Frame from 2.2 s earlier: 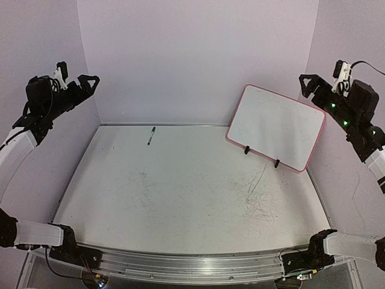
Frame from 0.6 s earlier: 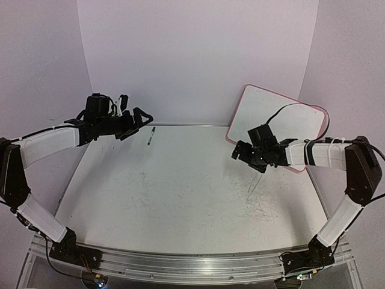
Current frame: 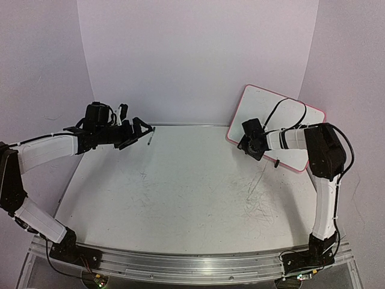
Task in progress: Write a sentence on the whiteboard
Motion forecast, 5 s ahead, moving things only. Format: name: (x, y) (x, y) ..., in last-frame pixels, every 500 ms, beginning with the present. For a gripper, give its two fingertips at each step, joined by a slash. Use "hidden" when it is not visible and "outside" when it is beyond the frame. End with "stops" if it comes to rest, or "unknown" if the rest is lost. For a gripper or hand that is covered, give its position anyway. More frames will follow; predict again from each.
pink-framed whiteboard: (276, 127) (276, 127) (276, 127) (276, 127) (275, 127) (267, 130) (244, 140) (234, 147) (229, 151) stops
left gripper: (152, 129)/(151, 127) (151, 130)/(150, 127) (151, 130)/(149, 127) (150, 129)/(149, 127) (150, 129)/(149, 126) (150, 130)/(148, 127) (149, 133)/(148, 131) (149, 136)/(148, 134) (149, 142)/(147, 139) (153, 145)/(147, 143) (156, 148)/(146, 147)
right gripper: (239, 148)/(249, 150) (240, 148)/(249, 151) (243, 149)/(248, 151) (244, 150)/(248, 151) (244, 151)/(248, 152) (239, 160)/(243, 160) (221, 180)/(226, 180) (210, 190)/(216, 190) (205, 197)/(216, 197) (211, 193)/(216, 185) (216, 188)/(216, 172)

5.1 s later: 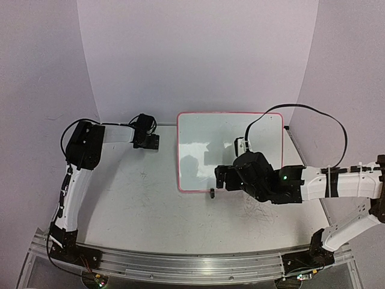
white marker pen: hidden hidden hidden (129, 123) (132, 129) (152, 135) (167, 141) (172, 149) (181, 156) (186, 166) (186, 175)
green marker cap: hidden hidden hidden (131, 116) (135, 117) (158, 118) (174, 123) (180, 131) (186, 138) (186, 147) (182, 157)
left gripper: (157, 148)/(146, 148) (154, 144)/(148, 144) (150, 148)/(147, 148) (135, 139)/(132, 138) (131, 138)/(129, 136) (151, 143)/(148, 141) (165, 150)/(163, 147) (169, 158)/(167, 155) (174, 160)/(172, 157) (178, 162)/(178, 156) (183, 163)/(184, 157)
right gripper: (217, 187)/(216, 170) (220, 182)/(218, 163) (228, 170)/(225, 152) (231, 174)/(224, 155) (232, 177)/(220, 156) (218, 175)/(204, 155) (199, 167)/(187, 151) (182, 156)/(173, 146) (178, 154)/(175, 149) (179, 164)/(180, 160) (178, 174)/(179, 170)

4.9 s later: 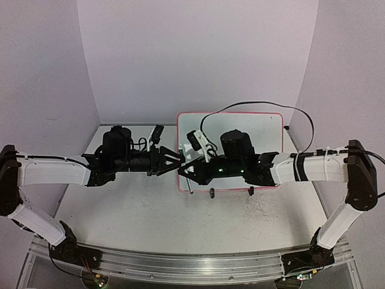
white marker pen: (186, 174) (186, 177) (187, 171) (189, 155) (189, 142) (189, 139) (189, 139) (189, 139) (189, 139) (185, 149) (213, 142)
green marker cap: (182, 156) (181, 160) (180, 155) (178, 141) (176, 131) (175, 128) (175, 128) (175, 128) (175, 128) (172, 140) (137, 139)
left gripper: (182, 165)/(183, 157) (184, 162)/(184, 158) (184, 154)/(184, 151) (182, 139)/(181, 135) (179, 129)/(178, 125) (179, 127)/(177, 124) (179, 126)/(177, 123) (179, 126)/(177, 123) (178, 126)/(177, 123) (176, 138)/(174, 134) (139, 137)/(137, 134)
right gripper: (178, 173)/(179, 169) (177, 176)/(179, 173) (181, 174)/(181, 170) (187, 161)/(186, 156) (186, 143)/(187, 139) (182, 135)/(185, 131) (181, 135)/(184, 131) (181, 136)/(183, 132) (181, 137)/(183, 133) (180, 148)/(182, 145) (210, 142)/(212, 138)

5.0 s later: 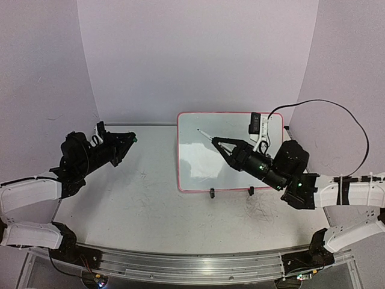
white marker pen: (215, 141) (227, 141) (237, 139) (241, 134) (243, 131) (241, 130) (239, 128) (229, 138) (214, 148) (205, 152) (203, 149)
green marker cap: (134, 139) (136, 180) (137, 204) stops
left gripper: (136, 137)/(134, 134) (137, 178)/(135, 177) (138, 203)/(135, 203) (139, 203)/(135, 202) (142, 199)/(137, 197) (146, 187)/(142, 185) (150, 175)/(147, 172) (160, 152)/(159, 148) (171, 136)/(170, 133) (179, 130)/(178, 127) (182, 135)/(182, 132)
right gripper: (212, 141)/(214, 138) (223, 140)/(226, 137) (232, 138)/(235, 135) (237, 135)/(240, 131) (238, 131)/(242, 128) (236, 129)/(239, 125) (233, 127)/(236, 123) (222, 135)/(224, 131) (208, 145)/(209, 141) (198, 149)/(200, 145) (195, 145)/(197, 142)

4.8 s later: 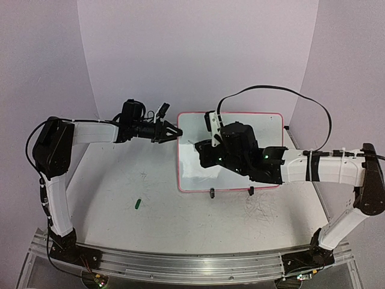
white marker pen: (203, 150) (202, 148) (205, 150) (207, 154) (206, 158) (204, 163) (203, 162) (201, 161) stops
left gripper: (182, 134)/(182, 131) (183, 137)/(183, 134) (187, 143)/(187, 141) stops
right gripper: (195, 146)/(197, 143) (194, 144)/(197, 141) (197, 146)/(200, 143) (200, 150)/(202, 147) (198, 155)/(201, 151) (196, 160)/(198, 156) (194, 159)/(197, 156) (192, 157)/(195, 154) stops

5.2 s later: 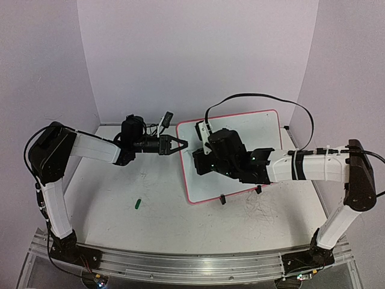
white marker pen: (200, 158) (202, 160) (199, 161) (199, 162) (199, 163) (200, 169) (202, 173) (202, 166) stops
right gripper: (192, 155)/(195, 152) (194, 156)/(196, 153) (191, 157)/(194, 154) (191, 158)/(193, 155) (191, 158)/(193, 155) (192, 164)/(194, 161) (193, 169)/(196, 166) (193, 162)/(196, 159) stops

